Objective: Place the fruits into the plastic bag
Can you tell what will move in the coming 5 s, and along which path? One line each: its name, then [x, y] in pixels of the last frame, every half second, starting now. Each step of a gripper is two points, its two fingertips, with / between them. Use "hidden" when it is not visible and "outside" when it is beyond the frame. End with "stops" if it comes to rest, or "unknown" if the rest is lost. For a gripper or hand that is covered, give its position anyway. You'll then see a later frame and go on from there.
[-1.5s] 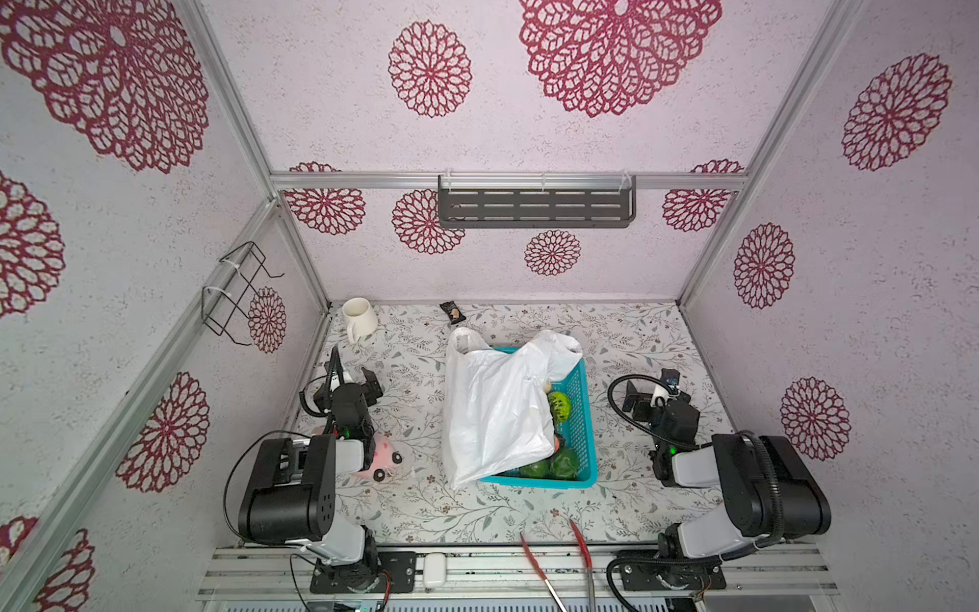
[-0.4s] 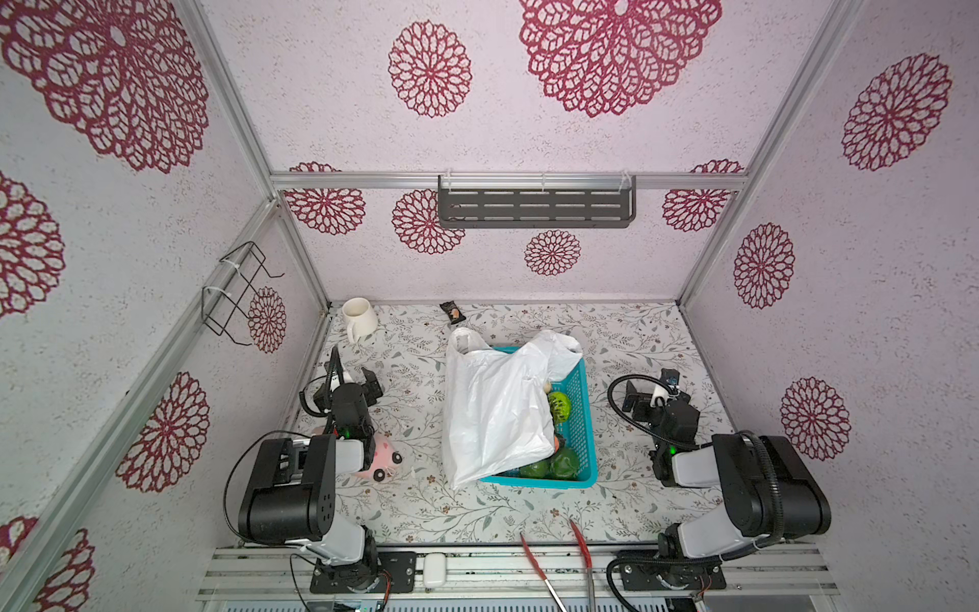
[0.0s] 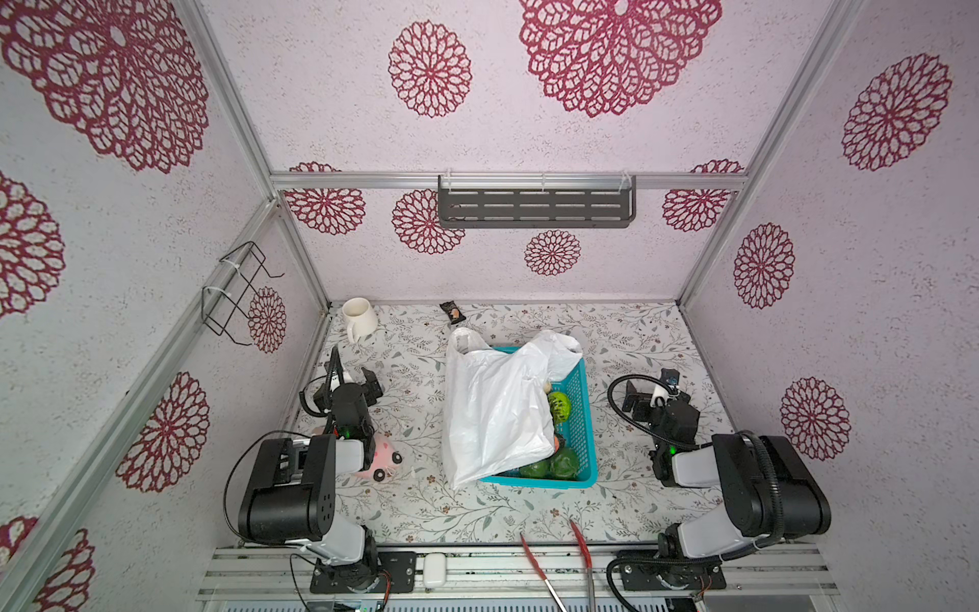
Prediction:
white plastic bag: [500, 405] [500, 406] [499, 407] [499, 409] [494, 427] [494, 425] [490, 415] [482, 369] [483, 384] [474, 389] [471, 382]
robot's left gripper: [325, 386]/[362, 371] [327, 332]/[367, 317] [440, 373]/[472, 355] [446, 367]/[473, 344] [460, 367]/[487, 344] [467, 379]/[493, 360] [481, 368]/[482, 367] [484, 309]/[485, 309] [481, 320]/[481, 321] stops
robot's right gripper: [628, 383]/[667, 387] [660, 335]/[699, 351] [563, 329]/[591, 337] [541, 343]/[542, 343] [540, 363]/[541, 363] [548, 360]/[548, 360] [549, 359]/[550, 359] [569, 318]/[596, 319] [546, 312]/[566, 310] [507, 349]/[517, 344] [494, 372]/[496, 370]

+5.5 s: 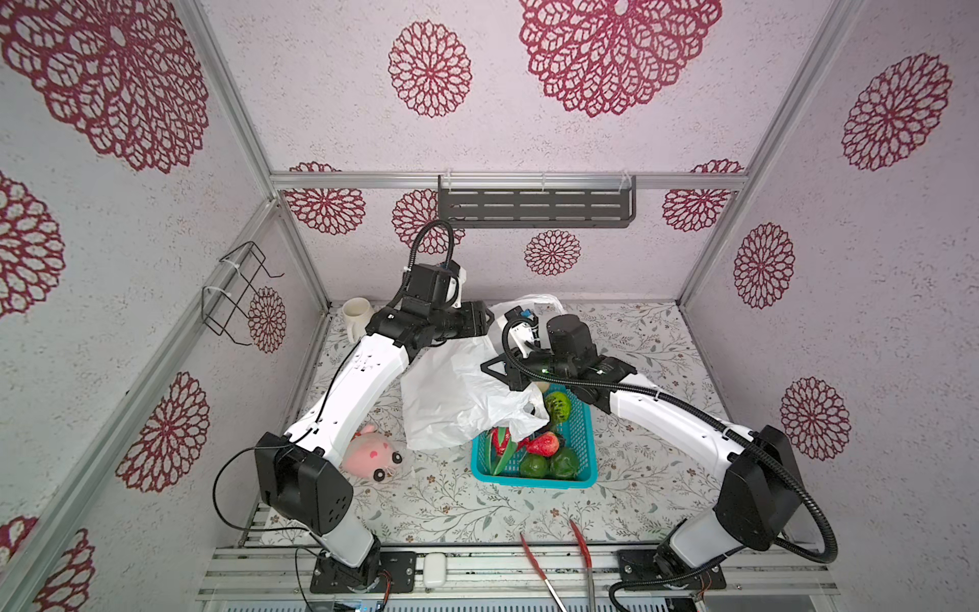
white plastic bag: [470, 384] [468, 387] [470, 387] [479, 370] stops
red apple: [545, 444] [545, 444] [545, 444] [545, 444] [545, 444] [545, 444] [545, 444] [545, 444] [545, 444] [550, 429] [566, 380]
robot's left gripper: [470, 322]/[494, 318] [475, 345]/[494, 340] [480, 343]/[481, 343] [465, 330]/[465, 329] [470, 329]/[471, 328] [475, 351]/[476, 351] [468, 337]/[469, 337] stops
robot's right gripper: [480, 368]/[482, 367] [482, 364]/[484, 363] [482, 363]/[495, 355] [545, 342]/[563, 337] [543, 351]/[561, 350] [563, 321]/[564, 321] [555, 359]/[573, 359] [530, 444]/[550, 435] [530, 452]/[551, 440] [538, 438]/[550, 431] [561, 385]/[573, 381]

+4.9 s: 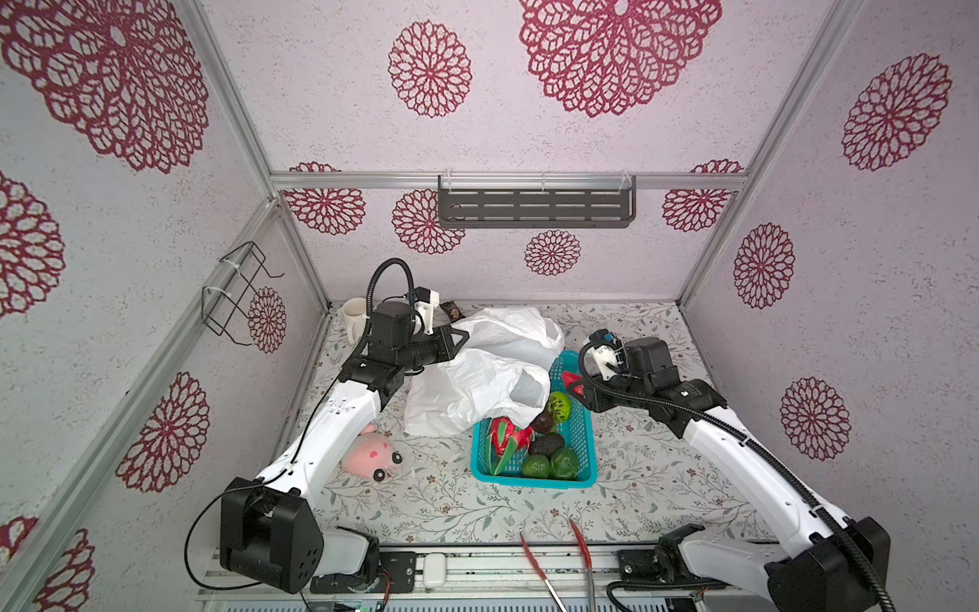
white plastic bag: [483, 372] [473, 375] [469, 379] [465, 384] [496, 367] [486, 372] [482, 367] [484, 370] [484, 375] [479, 375] [473, 375]
red apple: [575, 382] [531, 370] hidden hidden [468, 381] hidden hidden hidden hidden hidden hidden
robot's right gripper: [568, 390]/[581, 385] [510, 370]/[520, 365] [469, 360]/[486, 354] [474, 359]/[502, 349] [530, 364]/[558, 352] [511, 390]/[529, 380] [512, 392]/[526, 382] [550, 380]/[566, 378] [561, 365]/[582, 370] [537, 410]/[559, 407] [532, 415]/[555, 413]

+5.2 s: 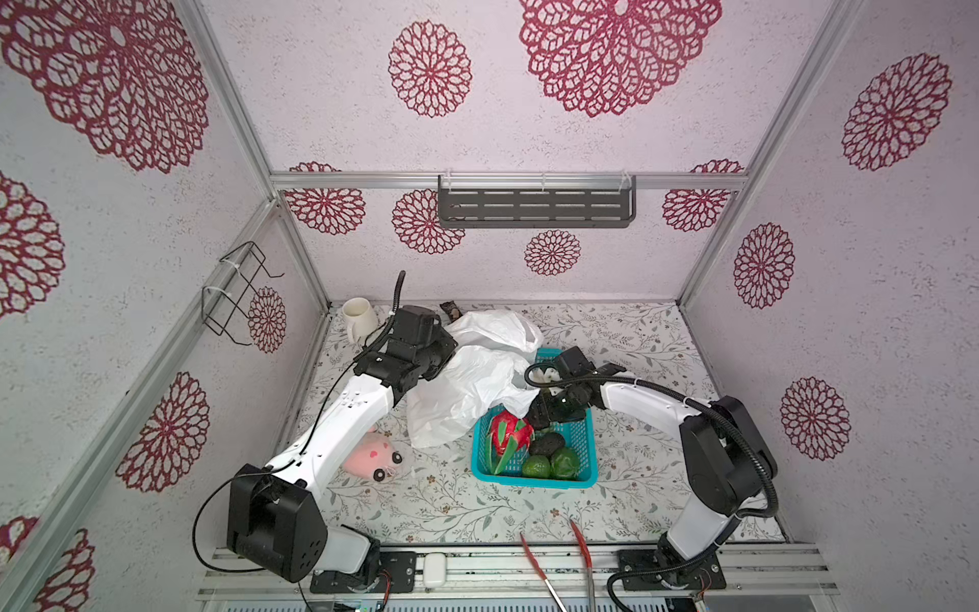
dark purple round fruit: [541, 419] [543, 416] [560, 382] hidden hidden hidden hidden hidden hidden hidden hidden
robot's left gripper: [451, 345]/[452, 344] [454, 347]/[454, 346] [461, 347]/[461, 346] [465, 345]/[466, 345] [469, 343]/[470, 343] [473, 346]/[474, 346] [469, 352]/[470, 352] stops
robot's right gripper: [529, 420]/[554, 417] [536, 421]/[551, 419] [551, 386]/[567, 384] [535, 376]/[549, 374] [480, 367]/[491, 362] [461, 380]/[482, 375] [473, 364]/[497, 350] [511, 368]/[541, 356] [560, 360]/[599, 363] [549, 380]/[577, 381] [538, 385]/[566, 384]

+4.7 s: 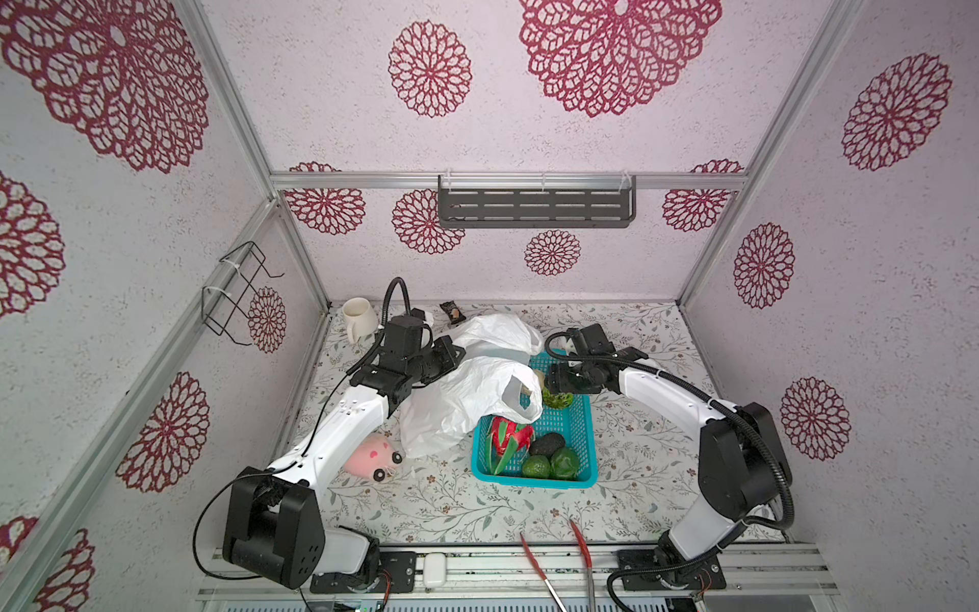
light green spotted fruit: [557, 395] [555, 398] [553, 402] [529, 378] [505, 353] hidden hidden hidden hidden hidden hidden
robot's right gripper: [545, 384]/[573, 384] [532, 396]/[559, 394] [535, 402]/[555, 400] [543, 374]/[565, 371] [483, 364]/[499, 358] [452, 387]/[469, 379] [455, 383]/[481, 370] [508, 362]/[537, 348] [539, 431]/[570, 419] [531, 446]/[560, 430] [541, 444]/[557, 436]

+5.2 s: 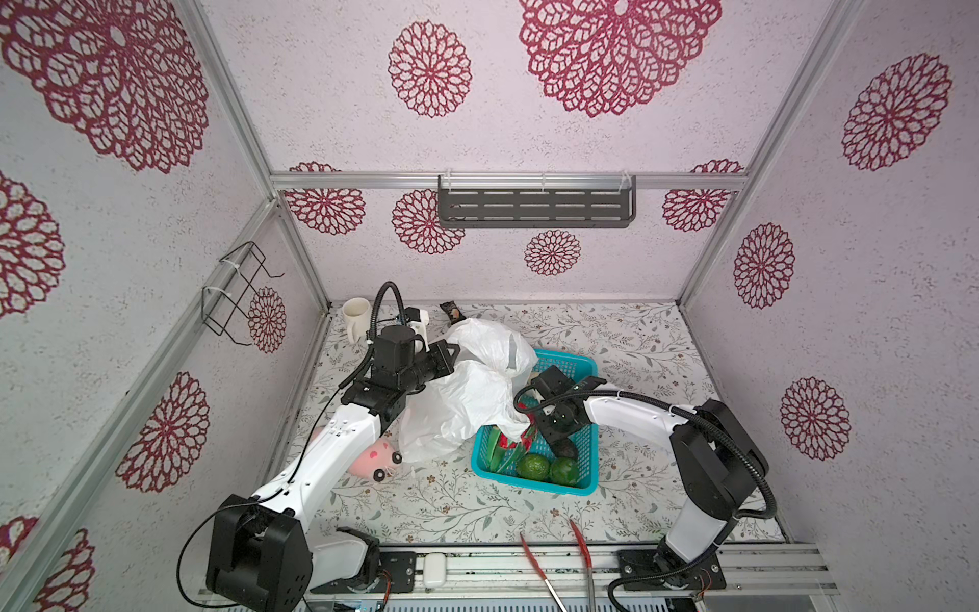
dark avocado: [563, 445] [567, 445] [568, 445] [566, 448] [564, 433] [559, 390] [512, 360] hidden hidden hidden hidden
dark green round fruit: [564, 471] [566, 474] [566, 476] [569, 476] [566, 468] [565, 444] stops
robot's right gripper: [546, 435]/[559, 429] [543, 419]/[571, 412] [547, 438]/[574, 429] [551, 444]/[567, 438] [550, 426]/[565, 421] [557, 371]/[573, 368] [481, 358]/[492, 353] [456, 359]/[468, 357] [460, 354]/[483, 348] [536, 350]/[563, 347] [540, 435]/[571, 424]

